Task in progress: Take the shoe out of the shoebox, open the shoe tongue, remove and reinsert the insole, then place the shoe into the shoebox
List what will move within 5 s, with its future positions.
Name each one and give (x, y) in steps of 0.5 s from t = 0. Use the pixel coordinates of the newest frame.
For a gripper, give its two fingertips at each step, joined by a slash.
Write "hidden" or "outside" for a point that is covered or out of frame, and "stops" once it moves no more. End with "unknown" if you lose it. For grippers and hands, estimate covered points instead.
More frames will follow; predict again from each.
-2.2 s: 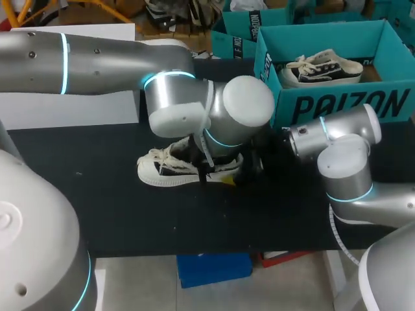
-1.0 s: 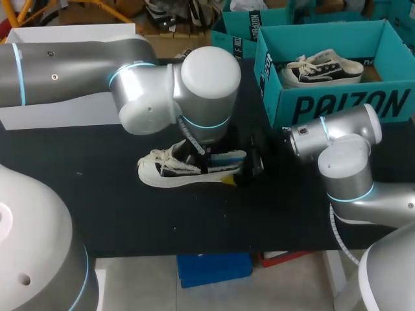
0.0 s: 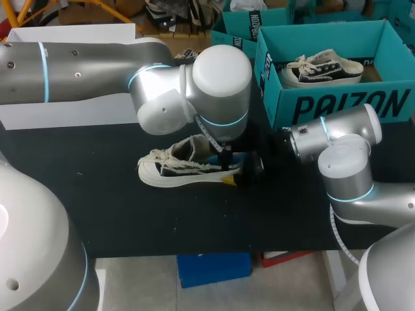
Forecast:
blue and white insole: (206, 162) (213, 158) (222, 132) (236, 104) (232, 98) (229, 96) (228, 88) (225, 78) (227, 70) stops
robot's left gripper: (226, 158)/(226, 162) (233, 152)/(233, 154) (242, 119)/(242, 121) (253, 86)/(253, 88) (242, 78)/(242, 80) (237, 80)/(237, 82) (228, 65)/(228, 67) (223, 52)/(223, 53) (225, 44)/(225, 45) stops
robot's right gripper: (221, 180)/(219, 157) (221, 180)/(219, 157) (221, 180)/(219, 157) (221, 180)/(219, 157) (221, 180)/(219, 157) (221, 180)/(219, 157) (221, 180)/(219, 157) (221, 180)/(219, 157) (221, 180)/(219, 158) (230, 174)/(225, 150) (231, 165)/(227, 142)

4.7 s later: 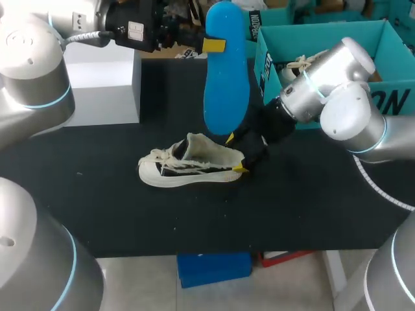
robot's right gripper: (233, 170)/(227, 148) (229, 165)/(226, 142) (226, 164)/(222, 141) (223, 163)/(219, 140) (219, 162)/(216, 139) (228, 164)/(225, 139) (234, 169)/(233, 143) (233, 172)/(232, 146) (229, 175)/(229, 150) (228, 177)/(228, 152) (235, 167)/(231, 143)

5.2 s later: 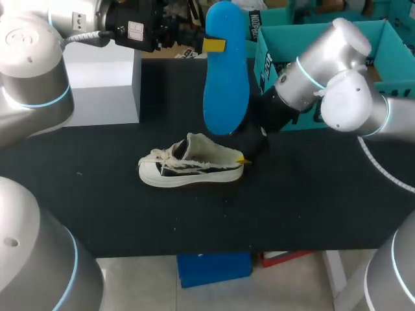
black and white canvas shoe: (191, 164) (191, 164) (191, 164) (191, 164) (191, 164) (191, 164) (196, 149) (208, 134) (211, 124) (214, 126) (212, 130)
robot's right gripper: (236, 162)/(231, 139) (220, 154)/(216, 131) (205, 159)/(202, 139) (200, 154)/(200, 148) (200, 153)/(200, 152) (200, 154)/(200, 153) (206, 139)/(206, 138) (218, 124)/(218, 123) (222, 116)/(222, 115) (224, 121)/(225, 120) (224, 125)/(225, 125)

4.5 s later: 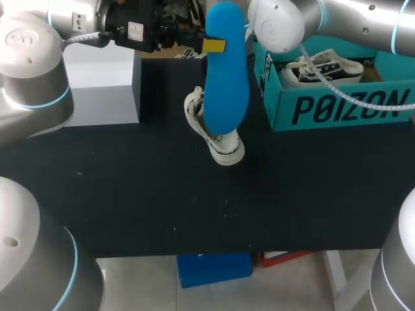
black and white canvas shoe: (214, 126) (212, 130) (210, 135) (209, 139) (211, 142) stops
robot's right gripper: (224, 121)/(225, 120) (224, 125)/(225, 125) (220, 132)/(221, 132) (219, 139)/(220, 139) (213, 139)/(230, 138) (214, 127)/(242, 130) (228, 118)/(252, 126) (232, 118)/(252, 127) (237, 116)/(255, 128) (246, 110)/(255, 126) (247, 104)/(253, 123)

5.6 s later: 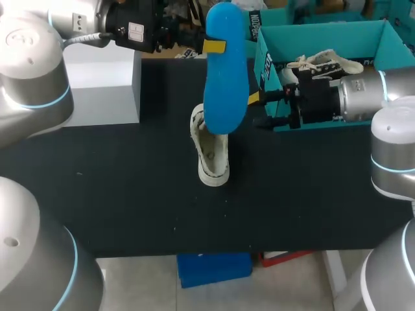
blue and white insole: (226, 71) (222, 91) (217, 111) (219, 117) (219, 118) (218, 140) (209, 156) (202, 159) (200, 153) (202, 145) (204, 141)
robot's left gripper: (226, 45)/(225, 47) (230, 79)/(230, 82) (223, 109)/(222, 112) (223, 117)/(222, 119) (223, 117)/(223, 120) (224, 147)/(223, 149) (214, 171)/(213, 173) (208, 177)/(208, 179) (206, 170)/(205, 172) (209, 159)/(209, 161) (211, 158)/(211, 159)

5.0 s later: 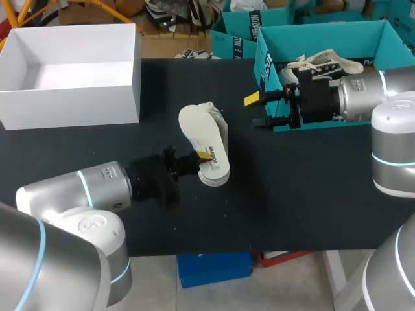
blue and white insole: (204, 141) (204, 139) (206, 137) (207, 131) (208, 125) (209, 122) stops
robot's left gripper: (211, 158)/(211, 159) (211, 158)/(211, 159) (213, 158)/(213, 159) (210, 154)/(210, 155) (212, 143)/(212, 144) stops
robot's right gripper: (245, 103)/(251, 122) (245, 103)/(251, 122) (245, 103)/(251, 122) (245, 103)/(251, 122) (244, 103)/(251, 122) (240, 103)/(247, 120) (226, 102)/(232, 116) (214, 104)/(219, 116) (209, 110)/(213, 118) (209, 113)/(211, 118) (207, 118)/(207, 119)

